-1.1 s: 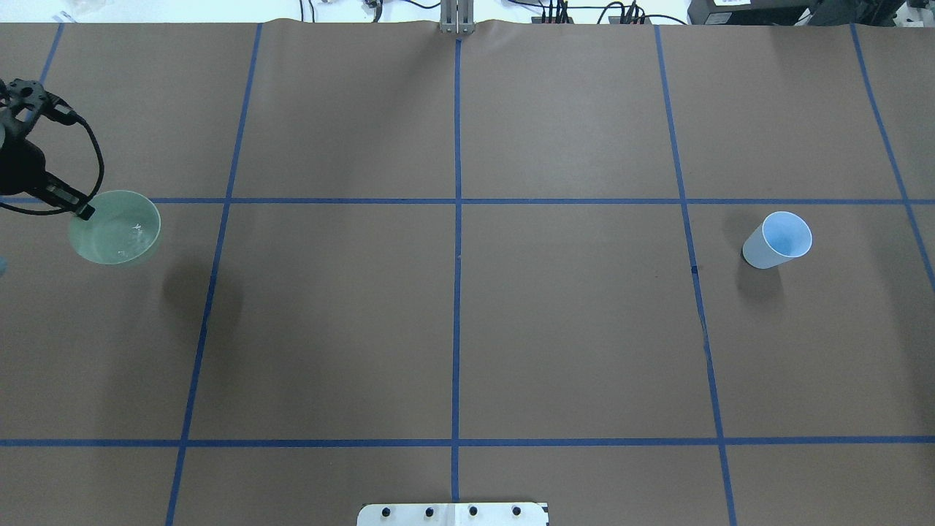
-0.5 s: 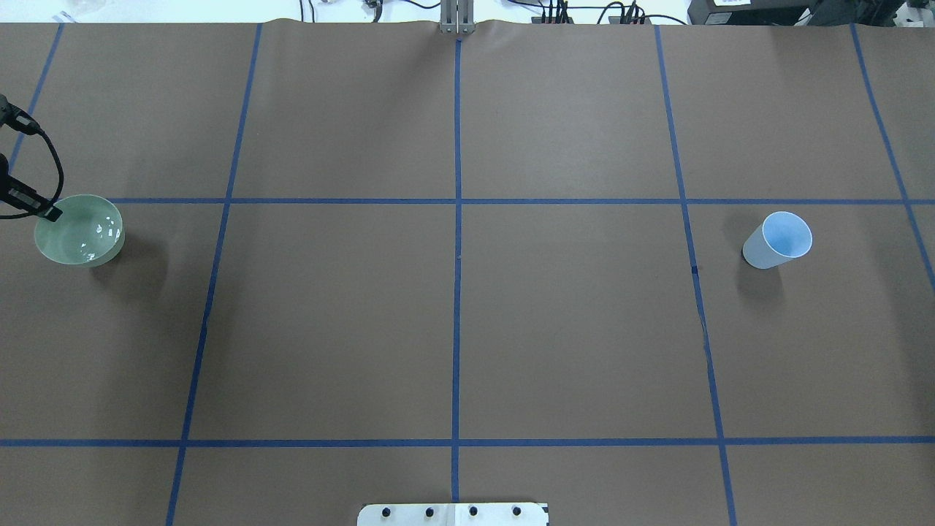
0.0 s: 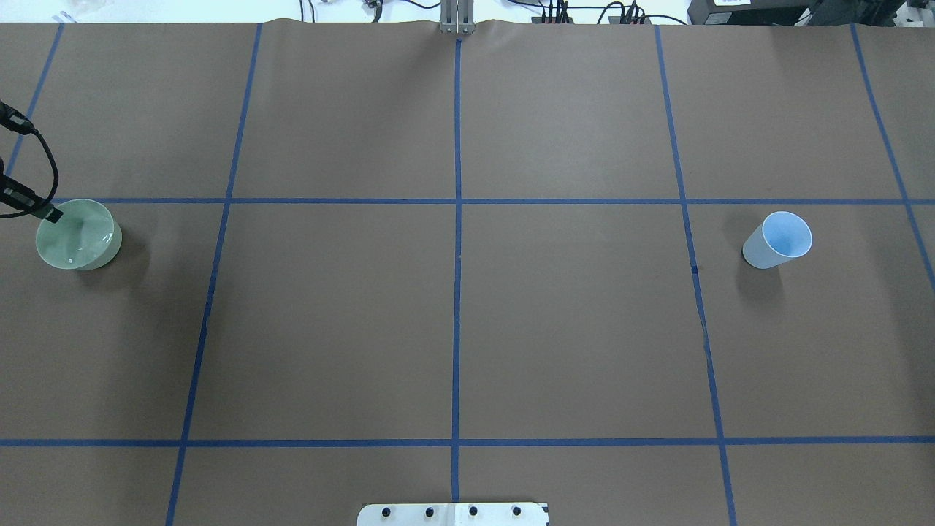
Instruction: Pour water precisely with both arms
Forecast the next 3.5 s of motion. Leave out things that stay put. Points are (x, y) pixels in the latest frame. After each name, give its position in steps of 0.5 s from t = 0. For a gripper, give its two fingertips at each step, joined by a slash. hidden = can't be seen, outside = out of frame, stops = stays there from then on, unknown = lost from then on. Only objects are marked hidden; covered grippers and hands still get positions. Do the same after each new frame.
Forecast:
robot's left gripper: (49, 212)/(58, 217) outside/(9, 175) outside outside outside outside outside outside

